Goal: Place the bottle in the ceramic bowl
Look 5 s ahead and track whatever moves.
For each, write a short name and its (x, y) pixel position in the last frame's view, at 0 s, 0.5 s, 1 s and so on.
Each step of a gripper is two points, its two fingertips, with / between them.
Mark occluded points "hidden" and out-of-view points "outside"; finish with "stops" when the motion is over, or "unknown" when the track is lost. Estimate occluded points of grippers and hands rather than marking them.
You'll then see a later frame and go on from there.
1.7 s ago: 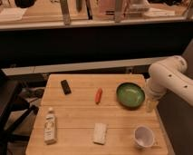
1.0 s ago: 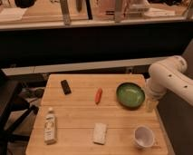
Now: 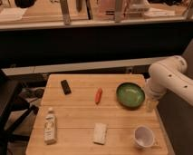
robot's right gripper: (149, 112)/(144, 90) (149, 112)/(144, 90) (149, 112)/(144, 90) (144, 112)/(137, 90) (136, 111)/(128, 89) (124, 112)/(114, 91) (112, 112)/(100, 92) (102, 113)/(89, 94) (93, 114)/(79, 97) (90, 115)/(74, 100) (86, 117)/(70, 102)

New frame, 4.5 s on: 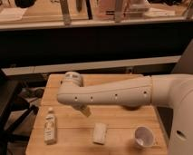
robot's right gripper: (90, 115)/(74, 100) (86, 117)/(70, 102) (84, 117)/(68, 105) (81, 117)/(63, 107) (79, 117)/(60, 108) (76, 117)/(57, 110) (72, 117)/(52, 111) (70, 116)/(49, 112) (68, 116)/(48, 113) stops

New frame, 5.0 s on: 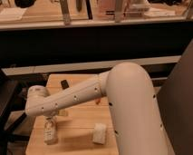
robot's right gripper: (68, 115)/(47, 113) (68, 114)/(47, 113) (68, 114)/(47, 113) (69, 113)/(48, 113) (69, 112)/(48, 113) (69, 112)/(49, 113) (70, 111)/(49, 113) (70, 111)/(49, 113) (70, 110)/(49, 113) (67, 114)/(45, 117) (62, 120)/(40, 123)

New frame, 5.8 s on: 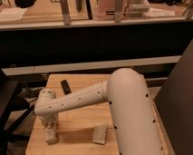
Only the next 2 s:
white plastic bottle: (51, 127) (52, 124) (57, 119) (62, 114) (66, 111)
robot's right gripper: (57, 122)/(45, 124) (53, 121)/(51, 121) (56, 117)/(54, 117) (62, 113)/(60, 113) (68, 105)/(66, 106)

